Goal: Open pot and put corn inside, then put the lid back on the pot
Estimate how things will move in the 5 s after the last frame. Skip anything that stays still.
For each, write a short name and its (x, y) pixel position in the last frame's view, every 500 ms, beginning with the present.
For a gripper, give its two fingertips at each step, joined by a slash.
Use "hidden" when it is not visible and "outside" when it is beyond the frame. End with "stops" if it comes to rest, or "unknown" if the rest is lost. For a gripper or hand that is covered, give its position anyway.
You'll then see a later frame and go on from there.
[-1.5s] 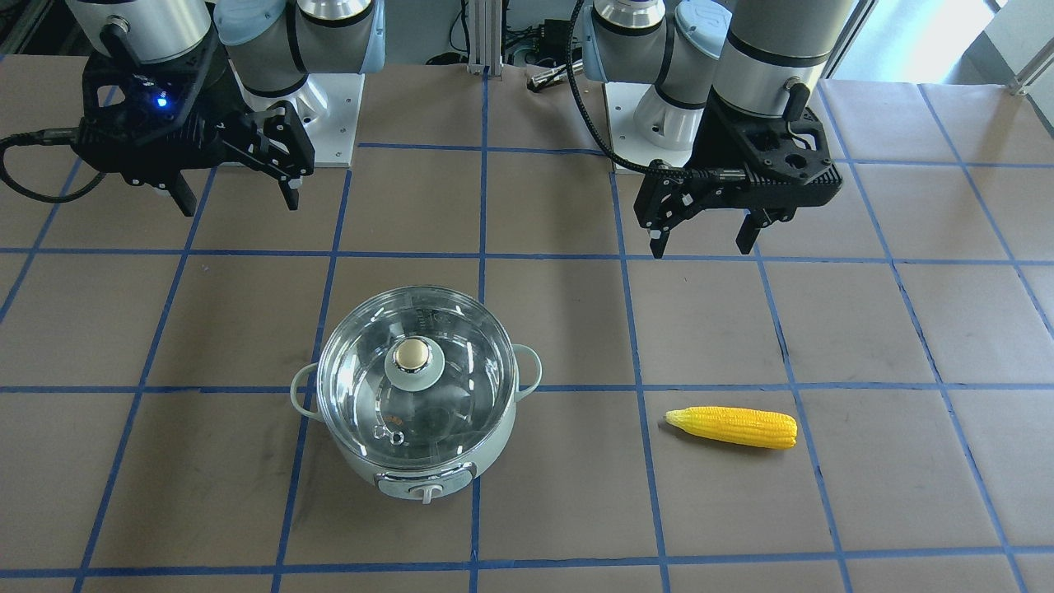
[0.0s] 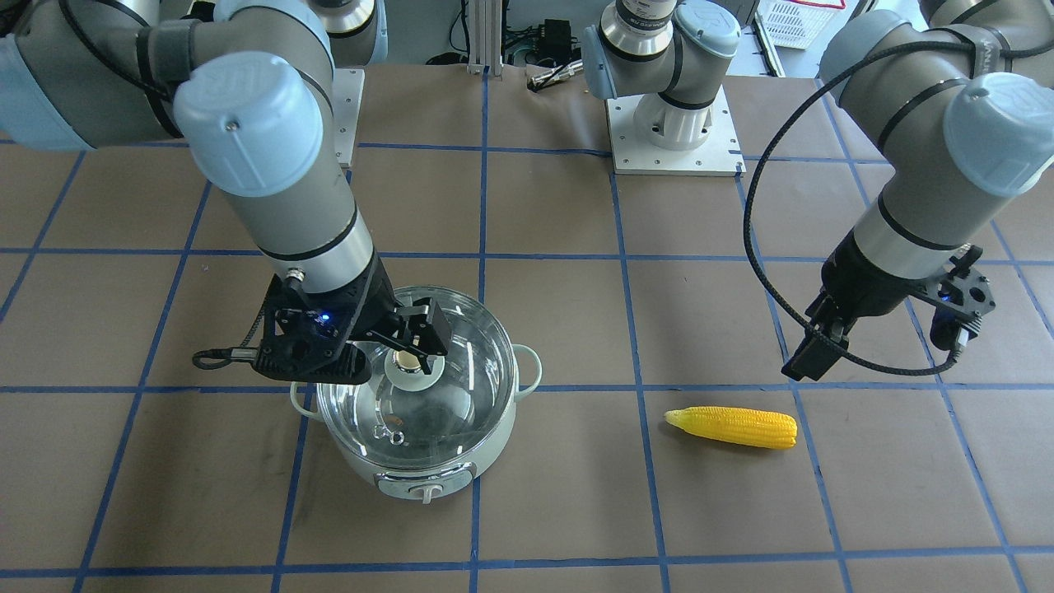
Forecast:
glass pot lid: (417, 374) (417, 374) (417, 374) (417, 374) (417, 374) (417, 374) (357, 360) (285, 343) (187, 324) (89, 305) (44, 296)
yellow corn cob: (733, 427) (733, 427) (733, 427) (733, 427) (733, 429) (733, 433) (741, 428) (726, 419) (623, 399) (521, 378) (463, 375)
robot's left gripper: (812, 319)/(790, 372) (769, 361)/(758, 419) (752, 388)/(741, 445) (747, 403)/(742, 461) (741, 407)/(734, 463) (735, 423)/(732, 451) (756, 419)/(756, 449) (735, 417)/(736, 440) (611, 416)/(609, 438) (497, 376)/(491, 395) (436, 353)/(428, 371)
robot's right gripper: (419, 358)/(340, 355) (437, 375)/(366, 362) (438, 372)/(368, 358) (443, 368)/(377, 356) (437, 363)/(391, 357) (432, 362)/(394, 360) (418, 354)/(378, 352) (298, 318)/(252, 319) (118, 282)/(69, 287) (63, 274)/(13, 282) (59, 274)/(10, 283)

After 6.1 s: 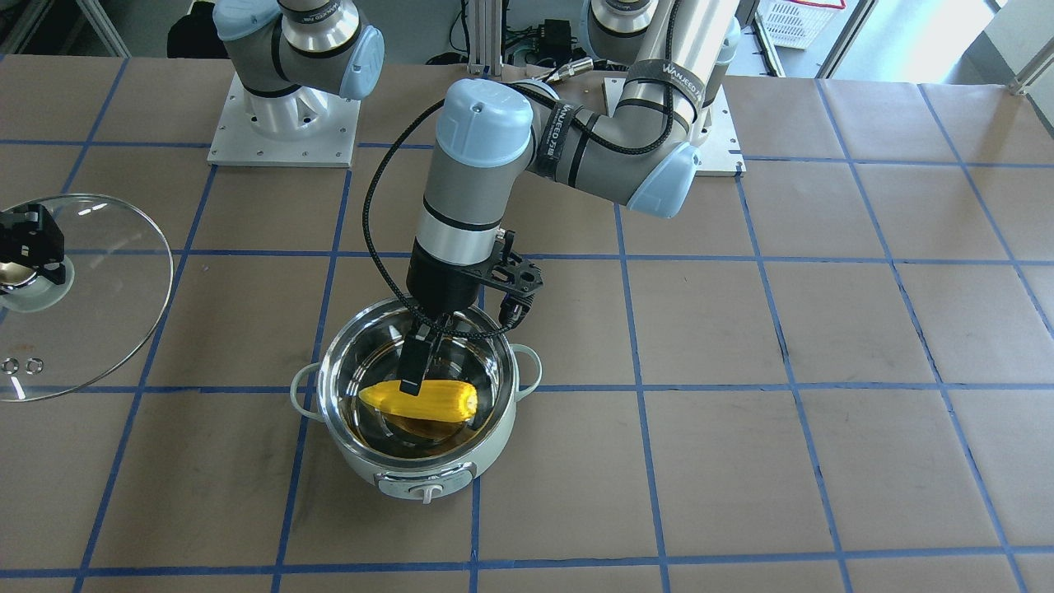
glass pot lid: (44, 296) (137, 321) (230, 345) (318, 368) (356, 370) (395, 373) (417, 374) stops
robot's left gripper: (430, 346)/(406, 393) (453, 354)/(405, 388) (563, 382)/(507, 413) (691, 358)/(630, 382) (740, 302)/(670, 316) (755, 264)/(679, 274) (752, 245)/(676, 254) (750, 250)/(674, 258) (748, 252)/(671, 257) stops
robot's right gripper: (63, 274)/(14, 283) (81, 278)/(32, 285) (193, 303)/(145, 307) (340, 348)/(297, 348) (422, 361)/(381, 360) (428, 358)/(388, 357) stops

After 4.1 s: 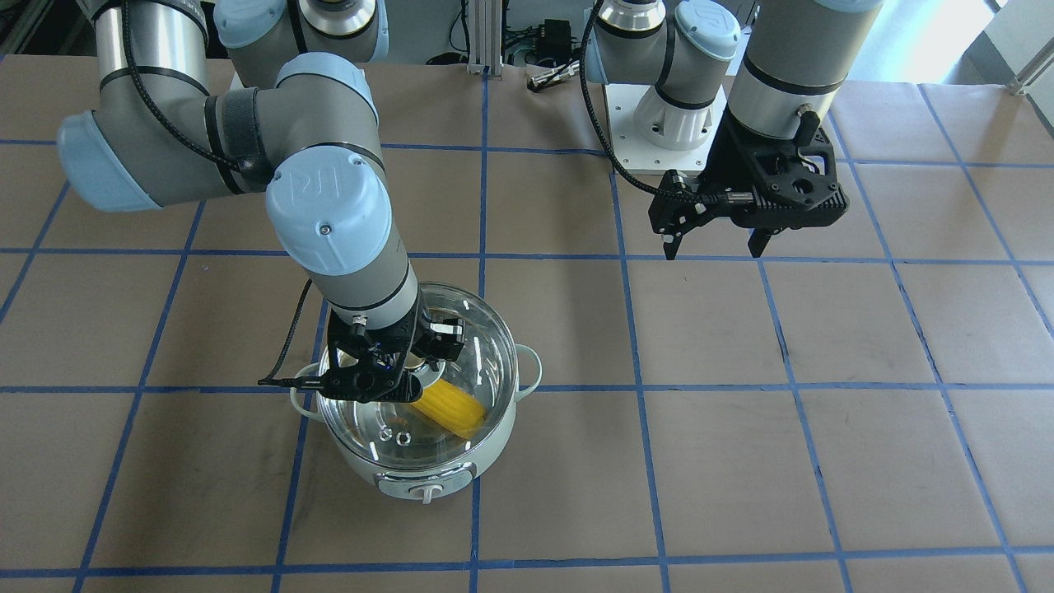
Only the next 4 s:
robot's right gripper: (434, 360)/(396, 359) (434, 360)/(396, 359) (435, 360)/(393, 358) (447, 359)/(381, 356) (389, 324)/(307, 327) (265, 211)/(169, 218) (247, 175)/(146, 183) (265, 179)/(167, 183) (277, 183)/(180, 186)

